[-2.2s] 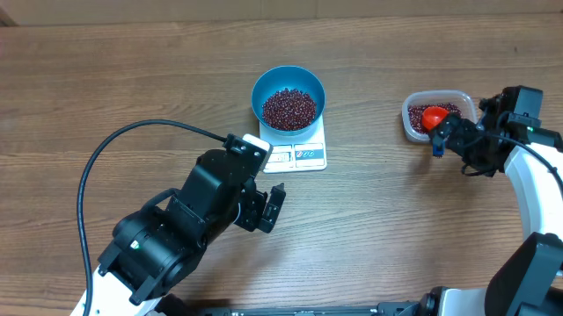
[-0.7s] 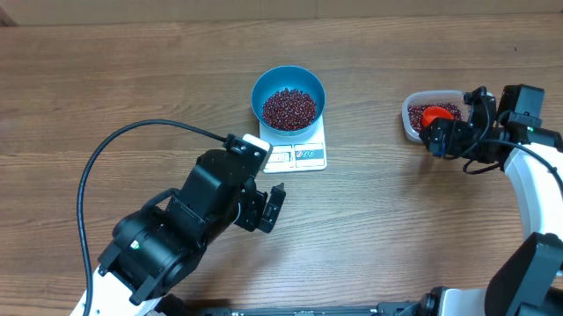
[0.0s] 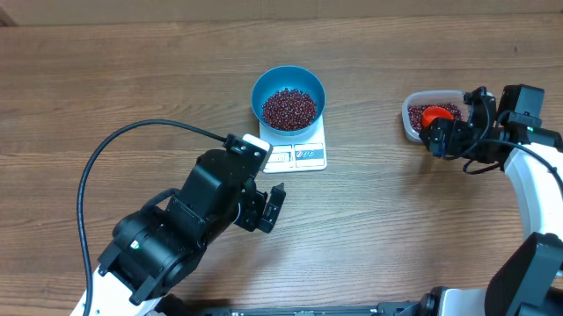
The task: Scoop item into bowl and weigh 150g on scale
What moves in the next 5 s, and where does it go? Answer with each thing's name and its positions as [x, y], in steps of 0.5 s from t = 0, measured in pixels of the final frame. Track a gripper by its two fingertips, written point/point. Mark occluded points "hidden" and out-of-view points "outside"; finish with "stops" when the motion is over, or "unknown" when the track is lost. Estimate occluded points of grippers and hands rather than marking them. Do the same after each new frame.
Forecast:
robot's right gripper: [424, 133]/[461, 140] [424, 133]/[461, 140] [427, 128]/[465, 137] [433, 117]/[471, 127] [439, 111]/[478, 121] [454, 98]/[497, 108] [446, 104]/[488, 113] [435, 113]/[475, 119] [412, 118]/[458, 112] [423, 129]/[472, 131] [432, 143]/[484, 148]

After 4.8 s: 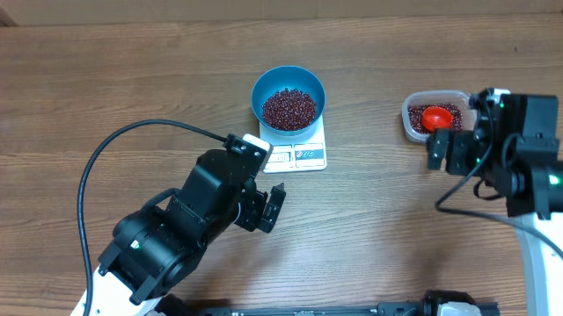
robot's left gripper: [232, 166]/[280, 189] [232, 166]/[280, 189] [232, 166]/[280, 189] [232, 166]/[280, 189] [232, 166]/[280, 189] [232, 166]/[280, 189] [238, 168]/[285, 187] [253, 169]/[297, 173] [259, 178]/[302, 175] [255, 180]/[297, 174] [254, 180]/[297, 174]

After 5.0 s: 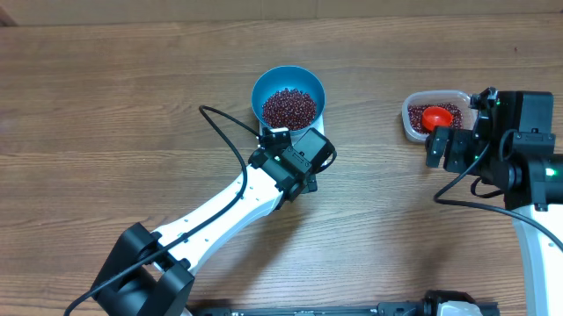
robot's left gripper: [254, 180]/[297, 174] [255, 181]/[297, 174] [255, 181]/[297, 174] [255, 182]/[297, 174] [257, 180]/[299, 173] [258, 173]/[301, 171] [231, 183]/[273, 181] [233, 176]/[275, 182] [221, 171]/[263, 184] [208, 164]/[252, 183] [199, 163]/[246, 186]

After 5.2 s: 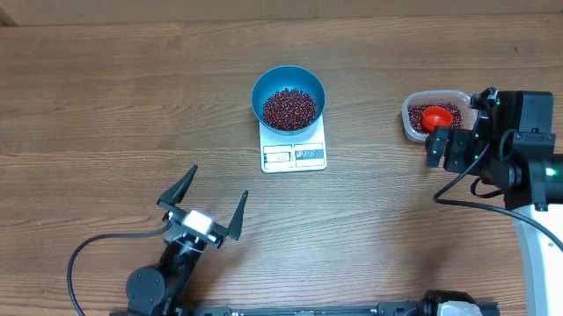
robot's left gripper: [198, 167]/[246, 191] [194, 171]/[244, 196] [184, 171]/[233, 192] [176, 179]/[222, 194] [168, 179]/[215, 191] [163, 181]/[210, 189] stops

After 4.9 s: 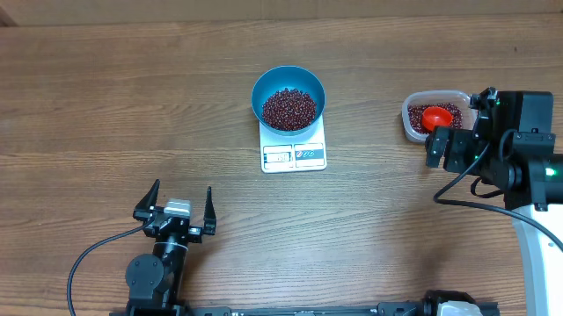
robot's right gripper: [429, 143]/[480, 150] [429, 143]/[480, 150] [434, 137]/[486, 144] [435, 139]/[488, 144] [412, 151]/[458, 148] [407, 165]/[450, 161] [402, 177]/[442, 174] [400, 178]/[440, 174] [403, 176]/[443, 174] [394, 182]/[438, 172] [389, 185]/[434, 171]

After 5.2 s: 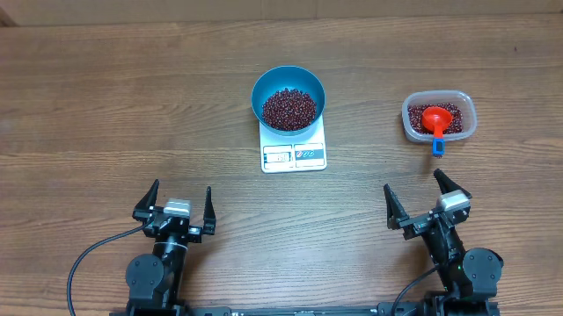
robot's right gripper: [389, 185]/[434, 171] [380, 190]/[425, 168] [393, 183]/[439, 170] [397, 181]/[445, 171] stops

